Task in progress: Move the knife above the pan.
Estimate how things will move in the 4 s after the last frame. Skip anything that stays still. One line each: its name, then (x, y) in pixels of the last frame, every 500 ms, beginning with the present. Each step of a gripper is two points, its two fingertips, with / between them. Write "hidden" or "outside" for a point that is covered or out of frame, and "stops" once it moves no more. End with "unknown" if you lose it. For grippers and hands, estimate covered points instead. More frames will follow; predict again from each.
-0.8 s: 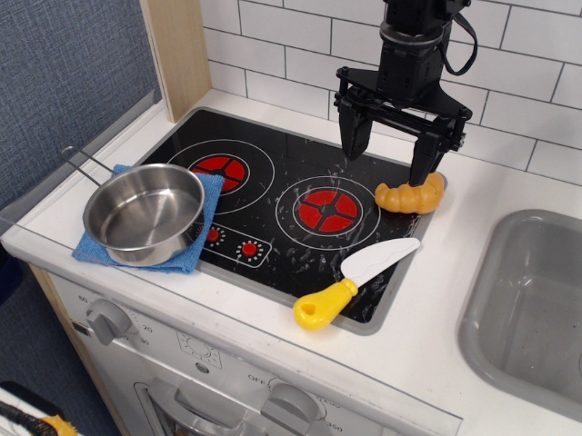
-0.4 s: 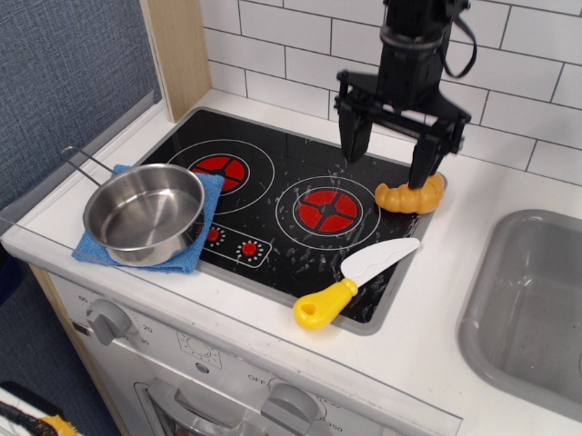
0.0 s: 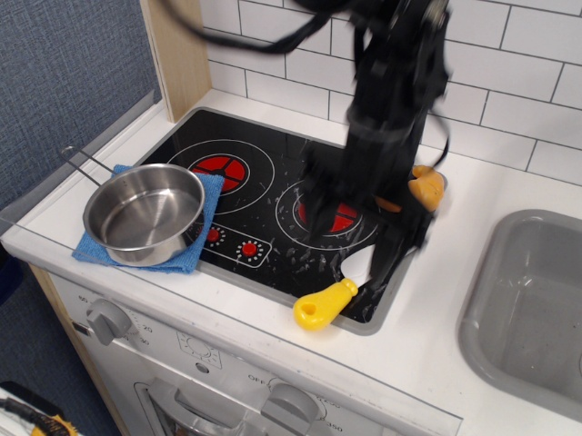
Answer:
yellow-handled toy knife: (353, 283) (360, 289) (350, 272) (329, 246) (290, 208) (250, 170) (210, 133) stops
black gripper: (314, 238)/(376, 287) (299, 299)/(355, 348) (291, 297)/(341, 337) (280, 275)/(323, 305) (245, 235)/(285, 261) (211, 195)/(246, 216) (176, 154)/(207, 172) (158, 139)/(199, 159) (146, 130)/(195, 151)

